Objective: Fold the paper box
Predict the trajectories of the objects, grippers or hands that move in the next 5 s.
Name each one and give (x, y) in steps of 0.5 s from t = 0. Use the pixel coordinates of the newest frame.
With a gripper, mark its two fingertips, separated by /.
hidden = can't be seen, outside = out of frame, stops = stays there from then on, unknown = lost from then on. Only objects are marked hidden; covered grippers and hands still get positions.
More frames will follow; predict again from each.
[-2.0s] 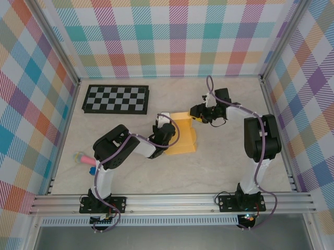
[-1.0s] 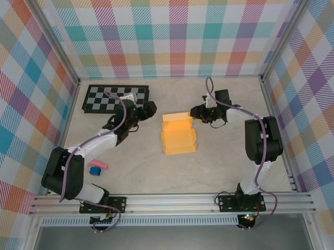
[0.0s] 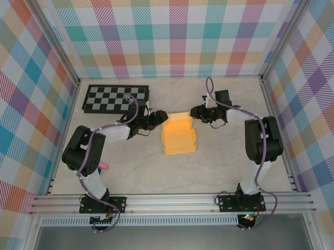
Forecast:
yellow paper box: (178, 133) (181, 133) (180, 133) (180, 132) (180, 132) (180, 132) (180, 132) (183, 125) (186, 102) (180, 95) (176, 90)
robot's left gripper: (161, 122)/(168, 117) (165, 123)/(170, 117) (156, 122)/(166, 116) (164, 94)/(174, 107) (172, 104)/(174, 119) (177, 112)/(178, 123) (176, 114)/(177, 122) (173, 113)/(176, 118) (164, 102)/(170, 102) (162, 104)/(166, 100) (163, 106)/(166, 101)
robot's right gripper: (189, 115)/(193, 117) (189, 115)/(193, 117) (189, 115)/(195, 117) (195, 112)/(201, 116) (197, 112)/(204, 116) (202, 114)/(209, 117) (201, 118)/(208, 121) (202, 117)/(208, 121) (191, 116)/(195, 125) (180, 117)/(182, 125) (175, 102)/(176, 111)

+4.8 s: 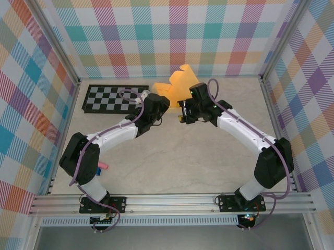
yellow paper box: (177, 91) (174, 90) (176, 93) (178, 96) (179, 106) (177, 128) (178, 133) (179, 133) (181, 133) (183, 133) (186, 133)
robot's left gripper: (162, 105)/(166, 101) (162, 106)/(165, 101) (164, 106)/(167, 101) (163, 110)/(169, 99) (130, 115)/(143, 103) (133, 142)/(148, 137) (140, 139)/(155, 139) (151, 139)/(164, 149) (155, 140)/(167, 151) (159, 137)/(171, 147) (152, 125)/(164, 132)
robot's right gripper: (178, 107)/(179, 116) (174, 107)/(176, 114) (173, 108)/(174, 114) (176, 114)/(176, 115) (191, 124)/(191, 125) (188, 135)/(192, 135) (193, 129)/(199, 128) (195, 132)/(199, 127) (189, 129)/(191, 125) (191, 129)/(191, 127) (193, 129)/(193, 126)

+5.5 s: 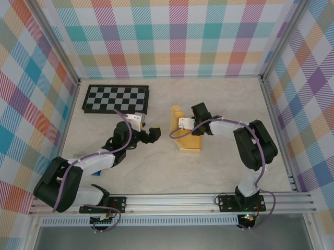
yellow paper box: (186, 132) (186, 131) (186, 131) (186, 131) (186, 131) (184, 131) (180, 130) (179, 129) (179, 126) (179, 122) (181, 123)
robot's left gripper: (145, 124)/(159, 127) (145, 118)/(160, 119) (161, 102)/(176, 106) (166, 119)/(180, 125) (171, 119)/(180, 124) (172, 121)/(174, 122) (172, 112)/(174, 113) (169, 115)/(181, 123) (170, 120)/(171, 120) (172, 114)/(172, 114) (174, 114)/(174, 114)
robot's right gripper: (193, 127)/(193, 124) (194, 127)/(197, 121) (213, 114)/(222, 110) (217, 112)/(227, 119) (207, 118)/(214, 125) (206, 122)/(212, 130) (201, 120)/(206, 130) (200, 120)/(206, 130) (200, 121)/(206, 130) (195, 122)/(200, 132) (190, 120)/(193, 129)

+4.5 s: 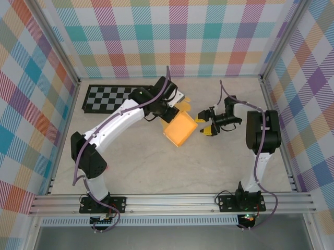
yellow paper box: (179, 122) (181, 123) (183, 123) (183, 123) (183, 123) (184, 125) (184, 126) (183, 126) (182, 127) stops
robot's left gripper: (172, 114)/(172, 114) (174, 114)/(174, 114) (174, 115)/(175, 115) (175, 115)/(175, 115) (175, 117)/(175, 117) (175, 118)/(175, 118) (175, 118)/(176, 118) (175, 117)/(175, 117) (175, 117)/(175, 117) (173, 119)/(174, 120) (173, 120)/(173, 121)
robot's right gripper: (195, 122)/(200, 131) (190, 120)/(193, 129) (191, 121)/(192, 127) (189, 121)/(191, 128) (189, 124)/(190, 129) (190, 125)/(193, 129) (191, 122)/(196, 128) (196, 119)/(198, 125) (196, 121)/(197, 125) (193, 124)/(195, 127) (192, 126)/(194, 129)

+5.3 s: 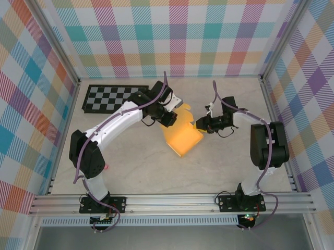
robot's left gripper: (173, 121)/(173, 121) (172, 123)/(172, 124) (172, 125)/(172, 125) (174, 119)/(174, 119) (167, 109)/(176, 122) (141, 138)/(156, 140) (145, 132)/(157, 131) (150, 133)/(162, 132) (149, 136)/(162, 135) (146, 136)/(160, 135) (142, 127)/(156, 127)
robot's right gripper: (193, 128)/(196, 129) (195, 126)/(199, 127) (197, 134)/(203, 127) (196, 124)/(201, 118) (206, 116)/(212, 114) (205, 124)/(208, 125) (199, 123)/(200, 124) (195, 127)/(197, 129) (196, 135)/(198, 137) (200, 133)/(202, 134) (199, 132)/(205, 130)

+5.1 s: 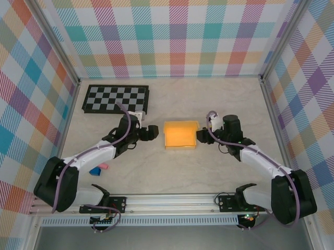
yellow paper box: (181, 134) (178, 134) (176, 136) stops
robot's left gripper: (142, 128)/(156, 128) (143, 128)/(156, 129) (148, 130)/(160, 130) (149, 130)/(161, 130) (148, 133)/(159, 133) (142, 134)/(154, 133) (130, 125)/(145, 122) (136, 112)/(153, 110) (142, 120)/(158, 120) (141, 130)/(157, 130) (142, 137)/(157, 136)
robot's right gripper: (196, 132)/(203, 129) (191, 134)/(196, 131) (189, 135)/(192, 132) (187, 134)/(190, 132) (185, 138)/(187, 136) (186, 140)/(189, 138) (190, 143)/(196, 139) (200, 120)/(212, 125) (189, 123)/(198, 130) (189, 130)/(196, 135) (189, 137)/(195, 141)

